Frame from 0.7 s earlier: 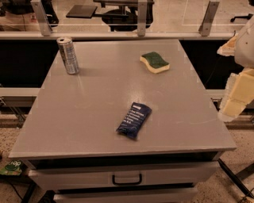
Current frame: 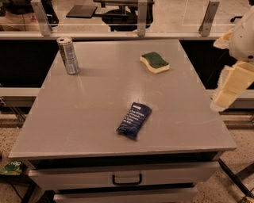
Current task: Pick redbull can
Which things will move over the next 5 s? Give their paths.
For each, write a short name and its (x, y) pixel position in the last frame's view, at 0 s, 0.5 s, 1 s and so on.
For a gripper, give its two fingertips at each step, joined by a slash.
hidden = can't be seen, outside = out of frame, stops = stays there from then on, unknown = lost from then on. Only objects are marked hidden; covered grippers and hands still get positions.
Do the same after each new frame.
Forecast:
robot gripper: (216, 108)/(215, 44) (188, 90)/(191, 34) (160, 72)/(167, 23) (133, 60)/(143, 17) (113, 58)/(126, 20) (98, 57)/(112, 21) (87, 58)/(100, 24) (76, 61)/(88, 28) (68, 63)/(79, 30) (62, 64)/(73, 31) (62, 60)/(70, 37)

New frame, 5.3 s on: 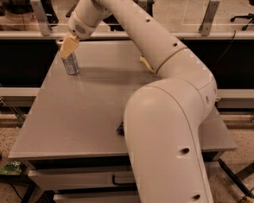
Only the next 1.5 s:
silver Red Bull can: (68, 57) (67, 49) (67, 42) (67, 36)
robot gripper: (63, 56)/(68, 42) (63, 48)/(67, 35) (63, 41)/(66, 29) (63, 36)/(66, 25)

